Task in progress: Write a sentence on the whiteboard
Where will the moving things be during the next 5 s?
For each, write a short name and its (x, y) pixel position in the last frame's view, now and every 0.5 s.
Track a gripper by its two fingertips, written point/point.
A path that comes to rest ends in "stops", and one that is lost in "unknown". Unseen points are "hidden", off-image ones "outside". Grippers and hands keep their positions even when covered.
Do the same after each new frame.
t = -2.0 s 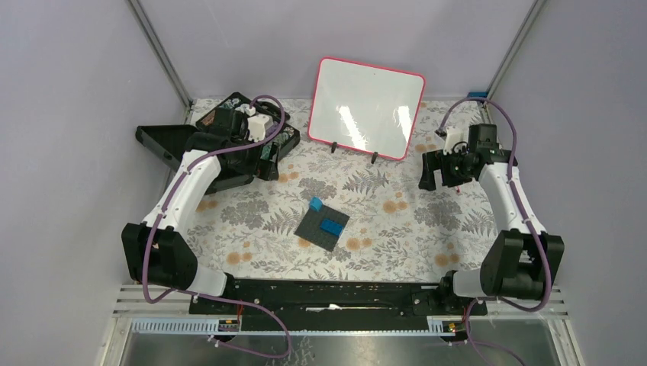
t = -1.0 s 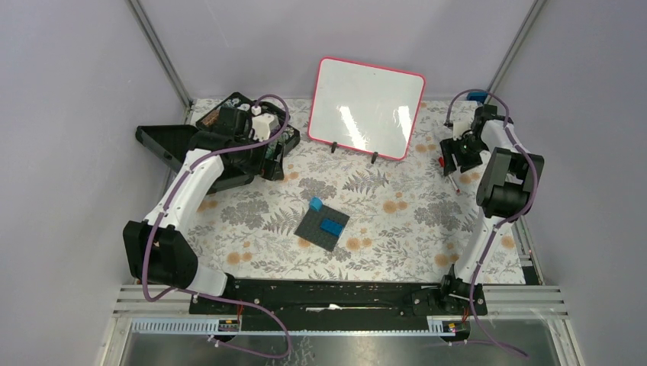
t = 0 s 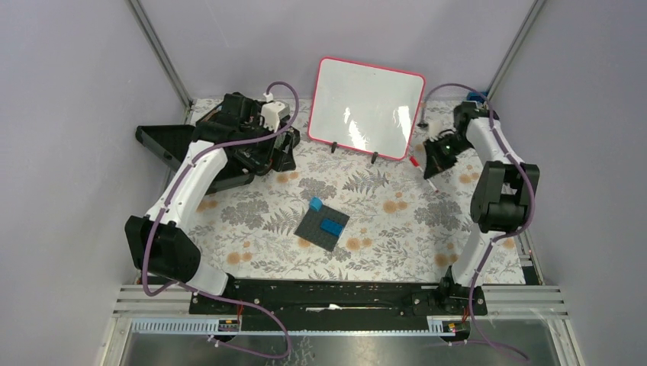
white marker pen: (424, 173) (360, 200) (350, 215) (346, 219) (350, 204) (347, 193) (351, 194) (354, 195) (352, 198) (374, 168) (385, 167)
red marker cap: (413, 161) (345, 189) hidden hidden hidden (332, 198) (335, 199) (337, 201) (336, 203) (324, 206) (306, 213)
robot's left gripper: (274, 155)/(296, 167) (313, 161)/(317, 192) (322, 183)/(316, 212) (328, 198)/(325, 207) (324, 206)/(324, 209) (328, 204)/(328, 206) (333, 205)/(333, 207) (334, 207)/(334, 208) (333, 209)/(333, 211) (323, 210)/(323, 212) (298, 219)/(299, 221)
robot's right gripper: (425, 177)/(425, 177) (361, 202)/(361, 202) (349, 218)/(349, 218) (346, 221)/(346, 221) (360, 183)/(363, 177) (363, 190)/(365, 176) (350, 197)/(351, 190) (348, 197)/(349, 194) (348, 198)/(348, 197) (371, 171)/(371, 170) (385, 167)/(385, 167)

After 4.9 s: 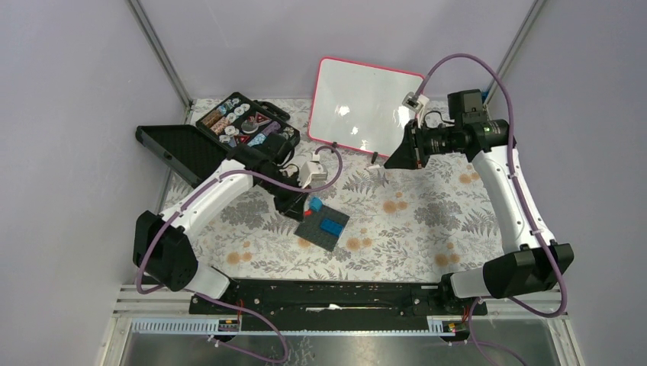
white marker pen: (385, 165) (387, 180) (388, 178) (391, 174) (400, 164) (409, 158) stops
red marker cap: (306, 213) hidden hidden (272, 223) stops
robot's left gripper: (303, 218)/(304, 220) (265, 225)/(266, 227) (264, 223)/(265, 225) (264, 219)/(270, 228) (300, 157)/(310, 164) (317, 148)/(328, 151) (326, 145)/(336, 147) (334, 152)/(334, 152) (330, 163)/(343, 164) (326, 147)/(338, 148) (327, 147)/(337, 148)
robot's right gripper: (385, 165)/(385, 164) (384, 179)/(385, 178) (385, 177)/(386, 176) (385, 176)/(386, 175) (398, 162)/(399, 162) (407, 157)/(408, 157) stops

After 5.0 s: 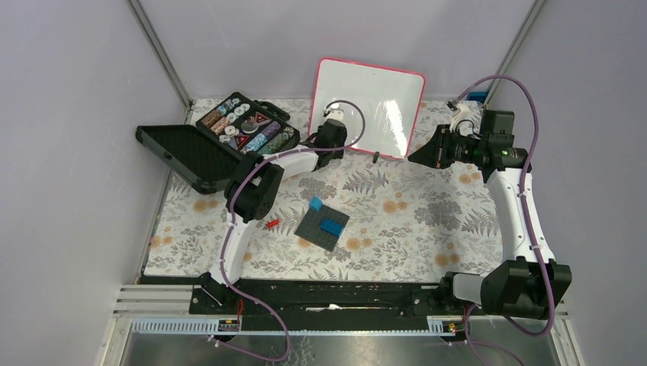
red-framed whiteboard: (367, 108) (358, 112) (361, 123) (366, 126) (367, 126) (367, 126) (367, 126) (367, 126) (366, 127) (373, 143) (382, 170)
white marker pen: (412, 158) (412, 159) (415, 158) (422, 153) (433, 145) (450, 140) stops
robot's left gripper: (327, 147)/(337, 148) (329, 155)/(332, 156) (335, 171)/(339, 171) (356, 184)/(367, 184) (359, 192)/(377, 198) (366, 171)/(368, 194) (371, 182)/(361, 193) (369, 176)/(358, 185) (366, 181)/(361, 184) (374, 197)/(370, 200) (386, 233)/(382, 235)
robot's right gripper: (410, 157)/(411, 157) (410, 157)/(411, 157) (415, 156)/(415, 156) (418, 155)/(419, 154) (433, 144)/(433, 144) (453, 135)/(453, 135) (449, 140)/(449, 141) stops

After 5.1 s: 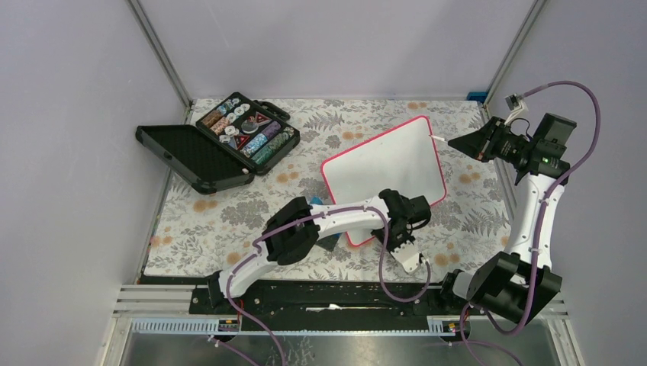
red-framed whiteboard: (384, 179) (374, 183) (364, 185) (346, 186) (335, 186) stops
white marker pen: (451, 144) (451, 144) (450, 145) (449, 146) (449, 148) (449, 148) (441, 148) (411, 153) (385, 162) (372, 170) (372, 173)
dark baseplate with blue bricks: (322, 226) (322, 226) (317, 227) (305, 229) (298, 230) stops
robot's left gripper: (386, 239)/(382, 242) (382, 242)/(380, 246) (372, 242)/(370, 245) (349, 246)/(347, 249) (344, 246)/(341, 249) (355, 234)/(341, 257) (343, 171)/(348, 201) (260, 131)/(285, 140) (253, 144)/(276, 153) (268, 146)/(285, 152) (304, 144)/(314, 150)
robot's right gripper: (450, 142)/(451, 142) (450, 142)/(450, 142) (449, 143)/(450, 143) (449, 145)/(449, 145) (448, 146)/(449, 146) (448, 146)/(448, 146) (448, 143)/(449, 143) (411, 147)/(411, 147) (378, 161)/(379, 161) (370, 170)/(370, 169) (371, 173)/(371, 172)

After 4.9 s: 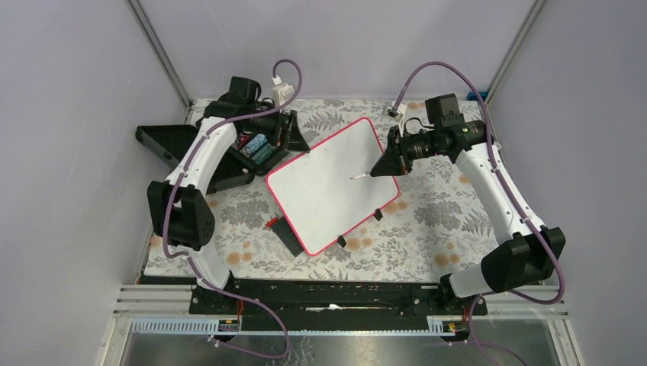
white marker pen: (372, 173) (374, 174) (374, 174) (362, 177) (321, 187) (306, 182) (303, 175) (303, 178) (303, 182) stops
robot's left gripper: (299, 143)/(310, 149) (325, 152)/(326, 153) (342, 158)/(343, 158) (313, 148)/(319, 151) (283, 160)/(289, 162) stops
robot's right gripper: (371, 173)/(371, 172) (372, 174)/(373, 173) (373, 174)/(373, 173) (364, 179)/(365, 178) (314, 190)/(314, 188) (301, 181)/(302, 180) (297, 173)/(298, 172) (298, 183)/(299, 182) stops

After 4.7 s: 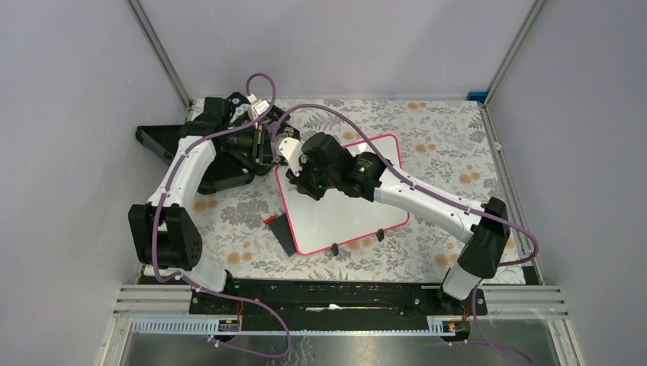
white marker pen: (304, 187) (303, 182) (303, 180) (304, 179) (309, 185) (310, 178) (311, 179) stops
robot's right gripper: (300, 189)/(300, 188) (300, 182)/(301, 181) (302, 175)/(302, 174) (303, 180)/(304, 178) (307, 188)/(308, 187) (309, 176)/(310, 175) (308, 174)/(309, 172) (312, 186)/(313, 185) (315, 183)/(316, 182) stops

